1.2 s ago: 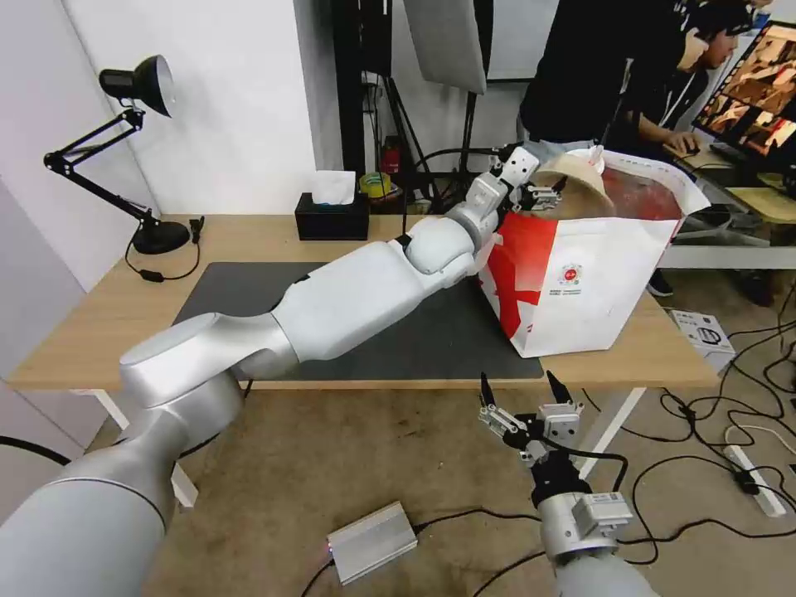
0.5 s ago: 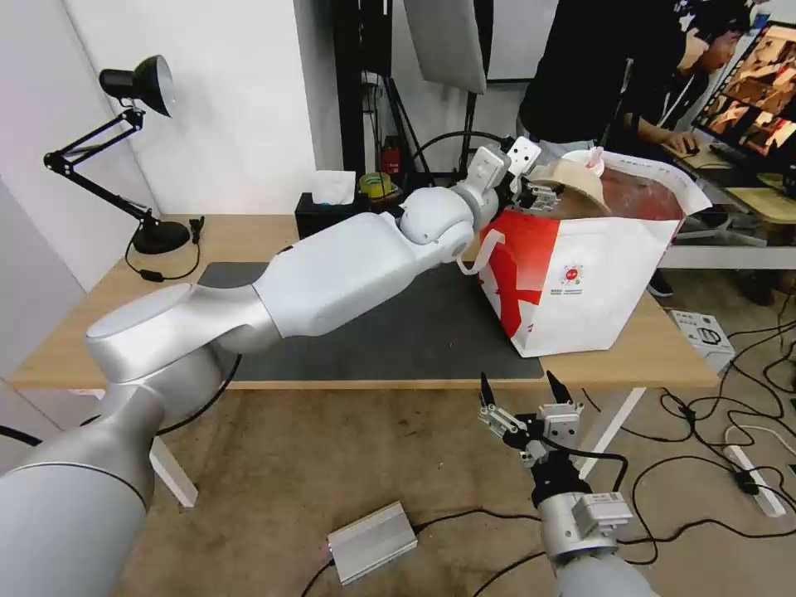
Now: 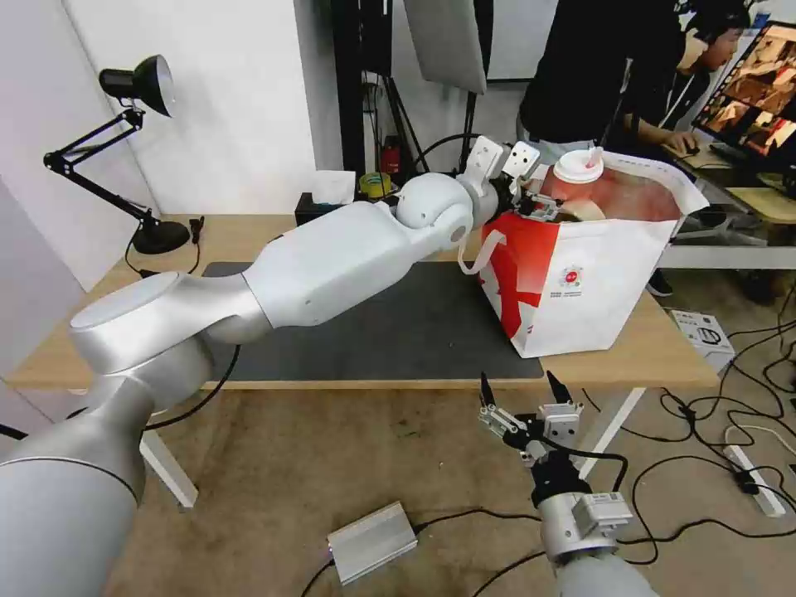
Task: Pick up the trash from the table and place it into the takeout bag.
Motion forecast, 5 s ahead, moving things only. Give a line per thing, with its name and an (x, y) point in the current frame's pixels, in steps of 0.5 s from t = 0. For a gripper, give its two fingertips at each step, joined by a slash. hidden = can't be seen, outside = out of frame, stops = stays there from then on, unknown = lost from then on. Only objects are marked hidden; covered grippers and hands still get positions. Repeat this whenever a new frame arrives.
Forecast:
robot's left gripper: (516, 174)/(563, 202) (516, 169)/(563, 196) (511, 167)/(560, 193) (470, 143)/(525, 162) (406, 166)/(461, 178) (367, 196)/(422, 203) (310, 229)/(364, 234) (267, 270)/(324, 273) (235, 298)/(297, 296) (200, 332)/(266, 327) (213, 370)/(279, 364)

